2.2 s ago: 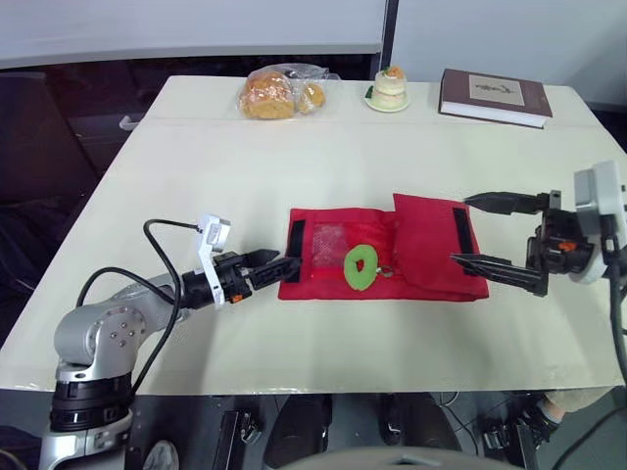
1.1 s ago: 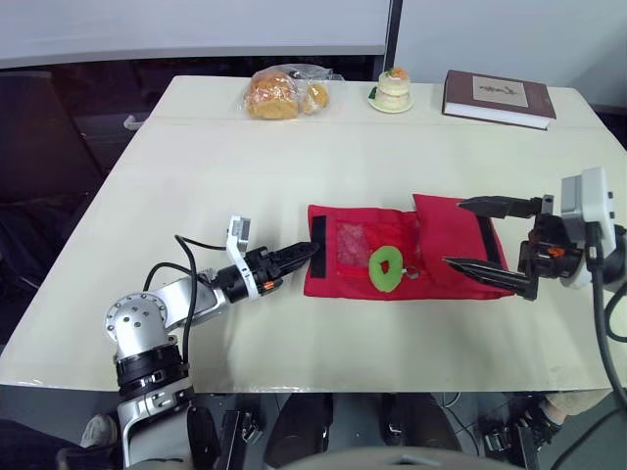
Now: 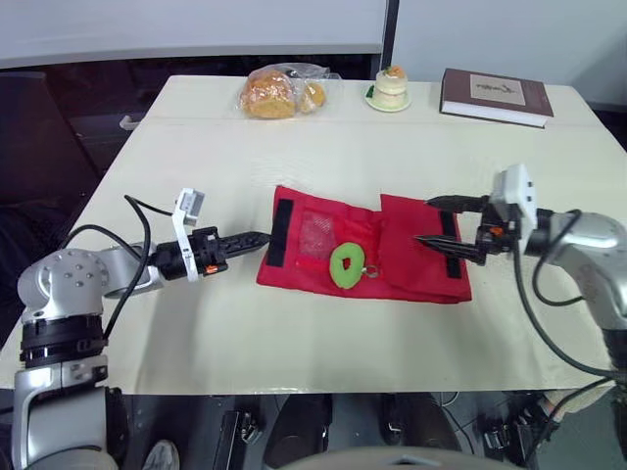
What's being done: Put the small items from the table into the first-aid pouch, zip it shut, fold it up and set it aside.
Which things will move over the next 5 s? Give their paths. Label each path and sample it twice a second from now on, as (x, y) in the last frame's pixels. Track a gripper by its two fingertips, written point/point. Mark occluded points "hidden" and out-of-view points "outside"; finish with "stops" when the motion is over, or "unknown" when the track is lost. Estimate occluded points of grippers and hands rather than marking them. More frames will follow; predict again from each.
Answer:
red first-aid pouch: (367, 249) (364, 235) (384, 235) (404, 235) (416, 238) (425, 242) (430, 245) (426, 244) stops
left gripper: (271, 238)/(269, 236) (292, 198)/(290, 195) (354, 204)/(352, 201) (416, 210)/(414, 207) (452, 227)/(450, 224) (471, 251)/(468, 248) (484, 272)/(481, 265) (476, 279)/(471, 256) (471, 268)/(466, 231) (457, 239)/(455, 235) (458, 289)/(456, 286)
right gripper: (413, 237)/(425, 202) (395, 243)/(398, 240) (447, 249)/(451, 245) (500, 254)/(504, 251) (528, 265)/(540, 254) (538, 279)/(564, 257) (547, 291)/(583, 258) (547, 291)/(585, 258) (548, 293)/(586, 260) (548, 292)/(585, 259) (547, 299)/(585, 265)

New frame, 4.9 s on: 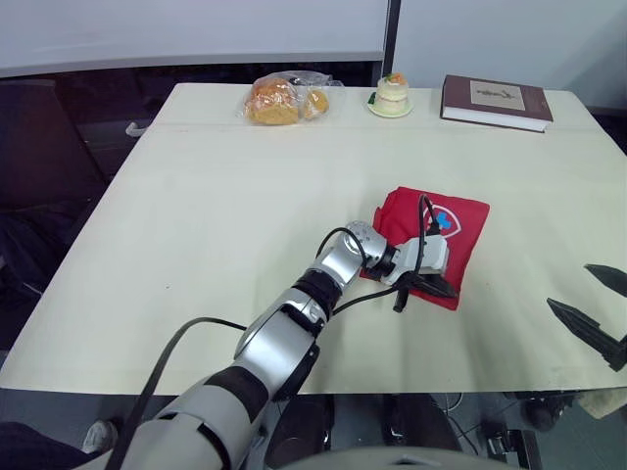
red first-aid pouch: (425, 246) (422, 245) (419, 244) (418, 244) (421, 243) (418, 241) (417, 241) (411, 240) (406, 237) (410, 222) (412, 215)
left gripper: (458, 297)/(456, 293) (458, 261)/(456, 257) (459, 225)/(456, 221) (451, 189)/(448, 186) (386, 224)/(380, 196) (344, 252)/(332, 206) (342, 243)/(327, 195) (351, 253)/(342, 201) stops
right gripper: (547, 300)/(584, 265) (548, 298)/(587, 265) (549, 297)/(590, 264) (534, 284)/(572, 251) (490, 274)/(519, 248) (458, 275)/(473, 261) (482, 270)/(501, 262) (445, 264)/(448, 261) (431, 266)/(434, 263) (481, 215)/(484, 209) (463, 216)/(467, 212)

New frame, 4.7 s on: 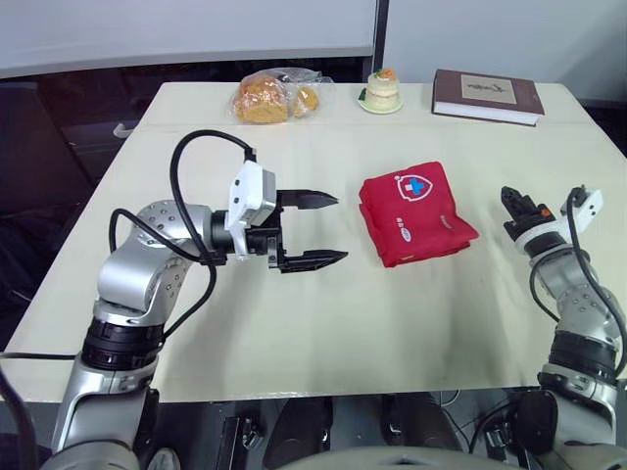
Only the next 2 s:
red first-aid pouch: (412, 215) (412, 215) (412, 211) (523, 145) (503, 155)
left gripper: (349, 254)/(339, 202) (349, 251)/(339, 199) (348, 249)/(338, 199) (358, 211)/(341, 160) (354, 206)/(335, 156)
right gripper: (502, 194)/(505, 187) (438, 231)/(442, 229) (441, 233)/(444, 231) (531, 160)/(537, 157) (501, 163)/(540, 166)

